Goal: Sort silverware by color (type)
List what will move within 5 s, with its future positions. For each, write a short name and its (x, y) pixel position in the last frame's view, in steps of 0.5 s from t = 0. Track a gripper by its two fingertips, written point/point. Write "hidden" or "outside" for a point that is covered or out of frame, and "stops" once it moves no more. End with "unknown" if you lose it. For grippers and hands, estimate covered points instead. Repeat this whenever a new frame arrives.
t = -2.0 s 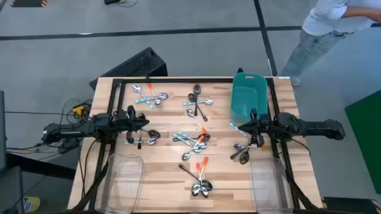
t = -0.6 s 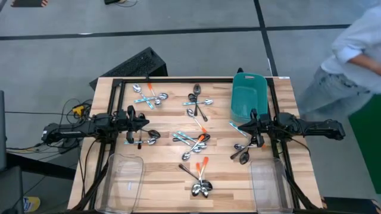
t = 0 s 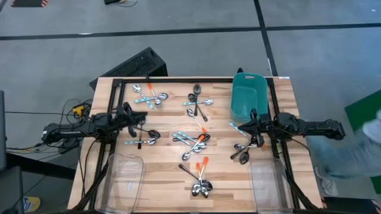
robot's left gripper: (148, 113)/(148, 113) (145, 105)/(145, 105) (161, 111)/(161, 111) (162, 99)/(163, 100) (161, 102)/(163, 105) (161, 102)/(163, 105) (163, 106)/(165, 109) (162, 106)/(165, 109) (163, 109)/(165, 112) stops
robot's right gripper: (238, 129)/(238, 127) (242, 112)/(242, 112) (235, 124)/(235, 123) (238, 124)/(239, 122) (248, 139)/(249, 137) (256, 123)/(258, 121) (250, 134)/(254, 130) (243, 138)/(247, 133) (241, 135)/(244, 130) (241, 136)/(242, 134) (237, 134)/(238, 133)

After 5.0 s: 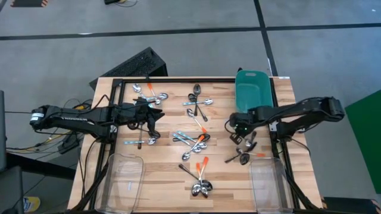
blue-handled spoon: (241, 133) (236, 120) (244, 97) (250, 92) (248, 100) stops
blue-handled spoon: (193, 140) (193, 140) (193, 140) (193, 140) (193, 140) (193, 140) (193, 140) (193, 140) (193, 140) (197, 137) (200, 137)
robot's left gripper: (163, 111)/(165, 113) (163, 111)/(165, 113) (162, 110)/(164, 112) (162, 110)/(164, 112) (162, 110)/(164, 112) (163, 110)/(165, 113) (162, 105)/(164, 108) (162, 110)/(164, 113) (164, 117)/(165, 119) stops
robot's right gripper: (237, 134)/(238, 133) (234, 119)/(234, 119) (239, 91)/(240, 91) (251, 90)/(252, 89) (248, 100)/(253, 98) (240, 97)/(245, 94) (226, 96)/(230, 93) (213, 121)/(215, 117) (208, 138)/(211, 135) (207, 138)/(211, 136) (207, 134)/(210, 132)

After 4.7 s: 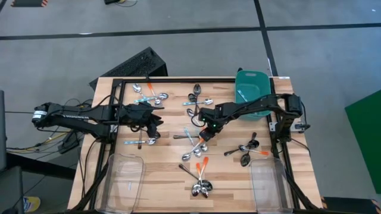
black spoon: (193, 137) (193, 136) (193, 134) (195, 131) (195, 120) (189, 104) (187, 100) (186, 100) (158, 132) (131, 165) (120, 180)
blue-handled spoon: (192, 143) (196, 143) (199, 143) (202, 143) stops
orange-handled spoon: (193, 149) (194, 150) (194, 151) (195, 153) (196, 157) stops
robot's left gripper: (162, 119)/(163, 122) (161, 117)/(163, 120) (161, 117)/(163, 120) (161, 116)/(163, 119) (167, 106)/(169, 109) (183, 107)/(186, 110) (185, 97)/(187, 100) (186, 98)/(186, 98) (163, 123)/(163, 123) (129, 166)/(129, 166) (124, 178)/(124, 178)
robot's right gripper: (208, 136)/(211, 133) (207, 135)/(211, 133) (208, 138)/(210, 137) (213, 135)/(213, 135) (212, 124)/(212, 124) (202, 111)/(202, 111) (199, 110)/(199, 110) (198, 111)/(198, 111) (208, 107)/(210, 105) (212, 109)/(215, 106) (214, 111)/(216, 108)

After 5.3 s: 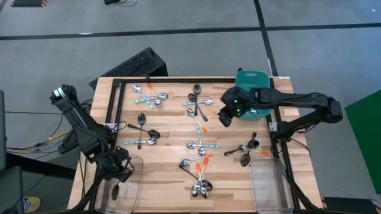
orange-handled spoon: (200, 177) (200, 177) (200, 177) (200, 177) (199, 175) (196, 168) (203, 156) (230, 158) (256, 159) (259, 169) (262, 178)
robot's left gripper: (123, 177)/(123, 177) (125, 173)/(128, 175) (141, 151)/(143, 152) (160, 150)/(162, 150) (159, 155)/(161, 156) (158, 154)/(160, 156) (159, 150)/(161, 153) (160, 148)/(161, 151) (160, 148)/(161, 150) (162, 140)/(164, 142) (164, 135)/(167, 137)
robot's right gripper: (217, 115)/(220, 111) (218, 127)/(219, 123) (214, 152)/(212, 147) (209, 168)/(205, 164) (205, 170)/(202, 166) (206, 167)/(206, 166) (219, 163)/(219, 163) (229, 156)/(229, 155) (258, 155)/(258, 155) (279, 178)/(279, 178) (273, 190)/(276, 188)

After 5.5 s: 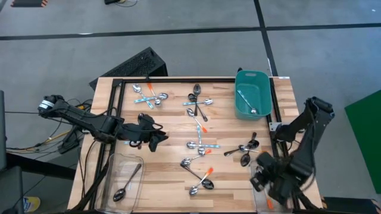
robot's left gripper: (166, 134)/(168, 137) (167, 138)/(168, 142) (163, 146)/(164, 150) (158, 147)/(160, 151) (154, 154)/(156, 158) (153, 155)/(154, 159) (156, 146)/(158, 150) (165, 128)/(167, 131) (166, 116)/(169, 117) (166, 110)/(169, 112) (165, 105)/(168, 107)
robot's right gripper: (254, 175)/(261, 171) (223, 164)/(226, 158) (210, 165)/(215, 161) (202, 160)/(208, 157) (198, 151)/(202, 148) (203, 143)/(207, 141) (197, 136)/(200, 133) (196, 122)/(198, 118) (201, 111)/(204, 108) (203, 109)/(206, 107) (202, 123)/(206, 119)

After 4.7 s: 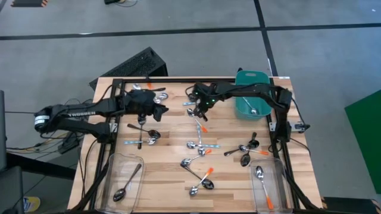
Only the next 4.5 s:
blue-handled spoon: (200, 140) (200, 140) (202, 140) (208, 126) (215, 108) (243, 94) (256, 98) (258, 101) stops
blue-handled spoon: (202, 146) (203, 146) (207, 146) (205, 142) (202, 137) stops
robot's right gripper: (200, 110)/(203, 107) (204, 132)/(207, 127) (199, 137)/(203, 134) (201, 133)/(202, 133) (211, 104)/(211, 104) (244, 85)/(245, 85) (247, 93)/(252, 90) (215, 96)/(218, 94) (198, 113)/(201, 111) (196, 120)/(199, 117)

